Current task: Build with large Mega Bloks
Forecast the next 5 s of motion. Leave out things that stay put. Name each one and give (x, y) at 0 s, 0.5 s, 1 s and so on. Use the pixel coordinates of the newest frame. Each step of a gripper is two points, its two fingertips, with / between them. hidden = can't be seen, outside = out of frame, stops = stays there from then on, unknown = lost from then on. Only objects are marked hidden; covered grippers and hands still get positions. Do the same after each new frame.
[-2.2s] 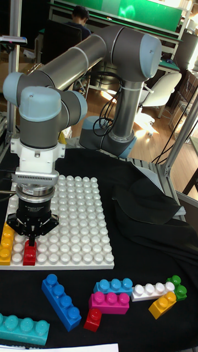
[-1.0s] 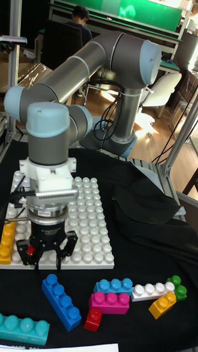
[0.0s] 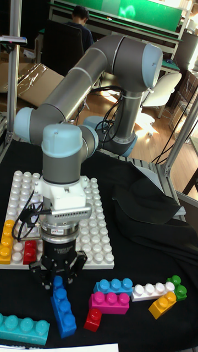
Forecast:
dark blue four-stud block: (63, 307) (57, 282) (55, 267) (56, 258) (56, 249) (56, 246) (55, 242) (55, 240) (55, 241) stops
black two-finger gripper: (51, 296)/(67, 292) (47, 270)/(63, 268) (47, 255)/(62, 254) (48, 246)/(63, 246) (50, 237)/(64, 238) (49, 235)/(63, 235) (48, 232)/(62, 232) (48, 230)/(62, 230) (46, 231)/(65, 229) (43, 234)/(65, 231) (38, 248)/(59, 242)

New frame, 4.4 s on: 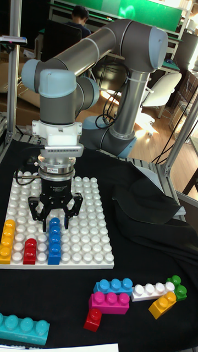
teal four-stud block: (20, 329) (20, 329) (20, 329) (20, 329) (20, 329) (20, 329) (20, 329) (20, 329) (20, 329) (20, 325) (21, 306)
black two-finger gripper: (44, 231)/(67, 229) (39, 245)/(60, 240) (34, 259)/(54, 251) (29, 273)/(48, 262) (28, 297)/(44, 280) (23, 304)/(41, 285) (18, 306)/(37, 288) (20, 320)/(35, 299) (22, 337)/(32, 313) (24, 342)/(31, 319) (23, 322)/(32, 305)

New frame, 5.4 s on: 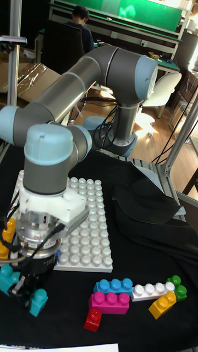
teal four-stud block: (22, 290) (39, 271) (57, 252) (72, 241) (79, 243) (78, 248) (77, 252) (77, 248) (76, 244) (76, 241) (75, 239)
black two-finger gripper: (22, 306)/(32, 294) (36, 287)/(48, 280) (50, 268)/(65, 266) (63, 257)/(79, 257) (70, 259)/(85, 260) (69, 263)/(85, 264) (68, 268)/(84, 268) (68, 263)/(83, 263) (68, 258)/(83, 259) (68, 253)/(84, 254) (68, 248)/(87, 248)

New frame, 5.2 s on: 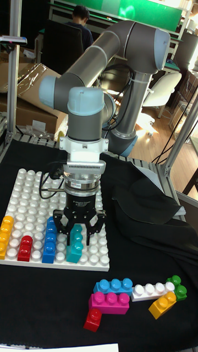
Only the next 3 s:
dark blue four-stud block: (50, 240) (50, 240) (51, 241) (52, 240) (53, 240) (54, 239) (54, 239)
yellow four-stud block: (4, 238) (4, 238) (4, 239) (5, 240) (6, 240) stops
red two-stud block: (25, 248) (26, 249) (26, 250) (28, 250) (29, 250) (31, 250) (31, 250)
black two-finger gripper: (68, 245)/(88, 245) (72, 246)/(85, 246) (76, 246)/(80, 246) (76, 240)/(80, 241) (77, 233)/(80, 234) (77, 226)/(80, 226) (82, 229)/(84, 229)

